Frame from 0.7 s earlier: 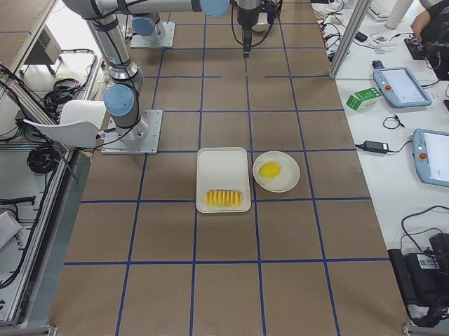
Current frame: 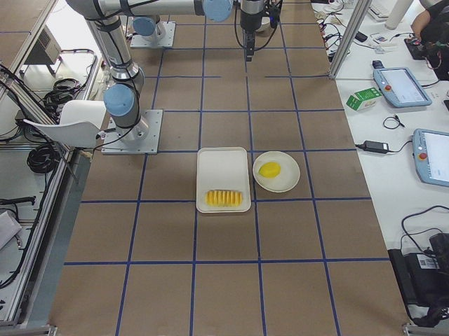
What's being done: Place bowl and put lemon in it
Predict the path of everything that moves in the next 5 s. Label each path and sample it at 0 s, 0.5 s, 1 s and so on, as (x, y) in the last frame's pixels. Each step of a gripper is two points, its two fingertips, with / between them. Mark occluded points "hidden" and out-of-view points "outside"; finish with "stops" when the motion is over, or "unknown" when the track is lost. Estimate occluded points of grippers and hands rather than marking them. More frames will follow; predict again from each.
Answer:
yellow lemon: (269, 170) (269, 170) (269, 170) (269, 170) (269, 170) (269, 170) (270, 168) (270, 159) (270, 148) (253, 119) (252, 97)
left black gripper (near arm): (248, 61)/(248, 57) (257, 103)/(257, 98) (265, 138)/(265, 132) (271, 160)/(270, 153) (274, 174)/(273, 165) (274, 179)/(274, 170) (275, 175)/(274, 167) (275, 165)/(275, 157) (276, 155)/(275, 147) (259, 126)/(258, 119) (258, 104)/(257, 97)
right black gripper (far arm): outside outside outside (260, 16)/(260, 11) (260, 18)/(260, 13) (260, 20)/(260, 16) (260, 20)/(260, 16) (260, 20)/(260, 17) (260, 22)/(260, 18) (258, 36)/(258, 32) (256, 40)/(256, 36)

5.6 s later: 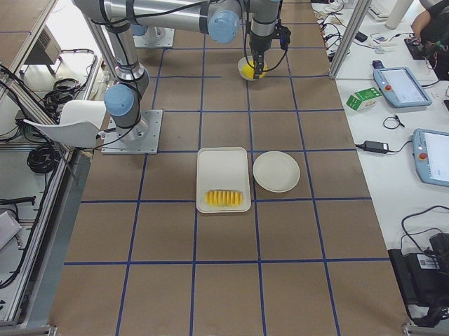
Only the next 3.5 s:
yellow lemon: (252, 70) (251, 54) (251, 54) (251, 63) (252, 66) stops
left black gripper (near arm): (257, 77)/(257, 70) (254, 61)/(254, 54) (253, 60)/(253, 53) (253, 68)/(253, 61) (251, 63)/(251, 58) (248, 54)/(248, 49) (245, 47)/(245, 43) (241, 48)/(241, 45)

